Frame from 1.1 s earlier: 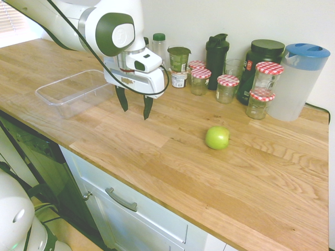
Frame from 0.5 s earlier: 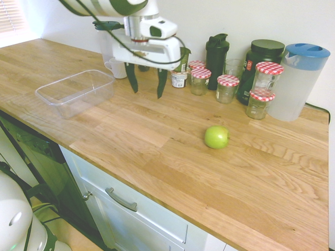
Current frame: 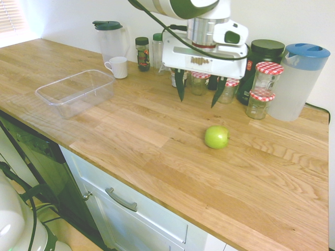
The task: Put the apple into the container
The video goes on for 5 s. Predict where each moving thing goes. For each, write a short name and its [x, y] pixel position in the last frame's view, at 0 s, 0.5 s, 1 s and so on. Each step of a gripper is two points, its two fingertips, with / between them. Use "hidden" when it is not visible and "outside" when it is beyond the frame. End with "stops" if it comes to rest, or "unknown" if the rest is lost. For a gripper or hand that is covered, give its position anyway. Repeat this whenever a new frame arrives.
green apple: [217, 137] [217, 137] [217, 137] [217, 137] [210, 129] [165, 86] [93, 71] [87, 81] [83, 85] [85, 88] [85, 90]
gripper: [210, 103]/[182, 97] [228, 126]/[201, 118] [234, 138]/[207, 130] [234, 145]/[208, 136] [228, 142]/[206, 135] [171, 81]/[152, 78] [94, 71]/[77, 69] [97, 86]/[82, 83] [94, 88]/[79, 86] [95, 89]/[80, 87] [98, 73]/[79, 70]

